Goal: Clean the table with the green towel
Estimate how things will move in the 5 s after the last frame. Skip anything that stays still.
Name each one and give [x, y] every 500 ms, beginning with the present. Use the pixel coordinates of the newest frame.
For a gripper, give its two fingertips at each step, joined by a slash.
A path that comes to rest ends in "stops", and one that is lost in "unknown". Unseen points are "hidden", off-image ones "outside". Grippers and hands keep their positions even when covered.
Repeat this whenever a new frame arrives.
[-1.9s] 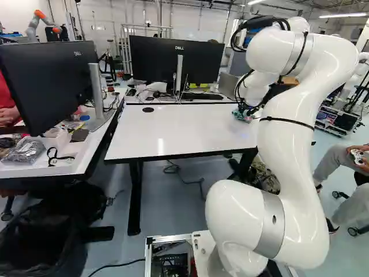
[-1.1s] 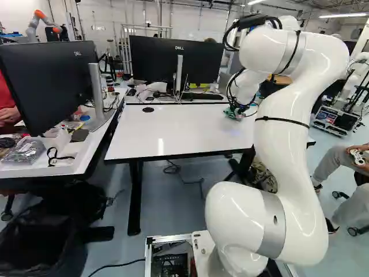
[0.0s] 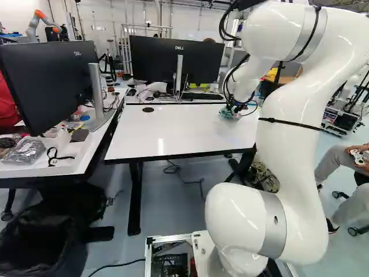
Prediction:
green towel: [228, 113] [223, 108] [220, 110] [220, 112] [220, 111] [222, 109] [226, 108] [230, 107] [228, 110] [227, 114] [228, 114]
robot's right gripper: [229, 112]/[233, 113] [224, 107]/[228, 108] [220, 110]/[225, 111] [220, 111]/[224, 112] [220, 111]/[224, 112] [222, 109]/[226, 110] [227, 107]/[231, 108] [230, 106]/[234, 107] [228, 110]/[232, 110] [227, 114]/[231, 115] [228, 114]/[232, 115]

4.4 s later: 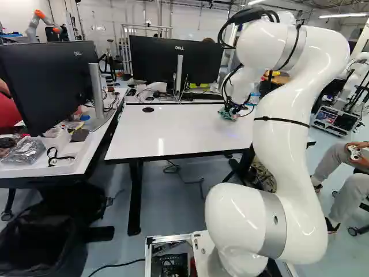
green towel: [227, 114] [228, 114] [228, 114] [229, 114] [232, 116] [236, 115] [234, 114] [229, 115] [229, 114] [227, 113] [225, 115]
robot's right gripper: [227, 113]/[231, 114] [227, 114]/[231, 115] [232, 113]/[236, 114] [228, 113]/[232, 114] [231, 116]/[235, 117] [236, 116]/[240, 117] [233, 113]/[237, 114] [229, 114]/[233, 115] [229, 112]/[233, 113] [227, 111]/[231, 112] [225, 114]/[229, 115]

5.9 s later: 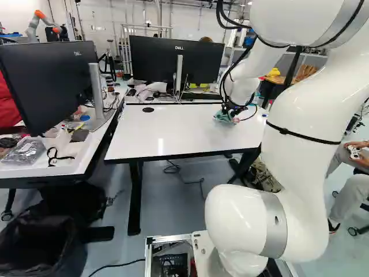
green towel: [224, 117] [220, 111] [213, 109] [205, 109] [197, 109] [189, 108] [180, 109] [172, 109] [163, 111] [154, 112] [145, 113]
robot's right gripper: [224, 116]/[229, 117] [220, 111]/[224, 112] [213, 108]/[217, 109] [205, 108]/[209, 109] [197, 108]/[201, 108] [188, 108]/[193, 108] [180, 108]/[185, 108] [172, 109]/[176, 109] [163, 110]/[168, 109] [153, 111]/[158, 110] [144, 113]/[149, 112]

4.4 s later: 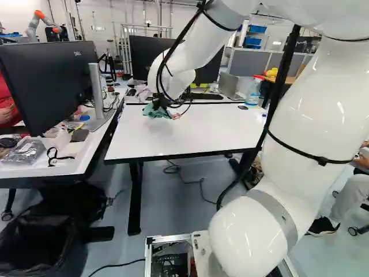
green towel: [156, 111] [147, 113] [137, 115] [128, 118] [124, 124] [125, 136] stops
robot's right gripper: [155, 111]/[160, 110] [146, 112]/[151, 111] [135, 115]/[141, 113] [126, 118]/[131, 117] [122, 120]/[127, 119] [117, 121]/[133, 117] [112, 122]/[140, 114] [123, 121]/[150, 115] [135, 119]/[160, 114] [146, 117]/[170, 114] [156, 116]/[180, 113]

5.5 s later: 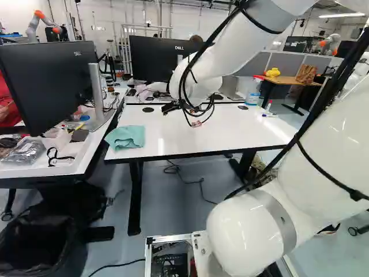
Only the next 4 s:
robot's right gripper: [166, 114]/[189, 113] [175, 113]/[198, 113] [184, 112]/[207, 113] [184, 113]/[207, 113] [184, 114]/[208, 115] [186, 117]/[209, 117] [187, 121]/[211, 121] [188, 124]/[213, 124] [189, 126]/[214, 126]

